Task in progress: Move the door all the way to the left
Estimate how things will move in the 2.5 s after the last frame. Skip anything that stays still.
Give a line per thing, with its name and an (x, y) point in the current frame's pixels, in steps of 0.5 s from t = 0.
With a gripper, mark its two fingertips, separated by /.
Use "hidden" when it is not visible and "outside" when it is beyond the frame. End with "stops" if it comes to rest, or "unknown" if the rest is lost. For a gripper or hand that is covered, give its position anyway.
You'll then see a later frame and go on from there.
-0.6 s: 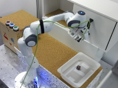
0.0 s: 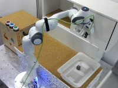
white sliding cabinet door: (91, 27) (91, 27) (91, 27) (91, 26) (89, 26) (87, 25)
gripper: (88, 34)/(82, 30) (90, 31)/(83, 28) (90, 30)/(84, 27) (90, 30)/(85, 28) (89, 30)/(87, 29) (86, 28)/(84, 27)

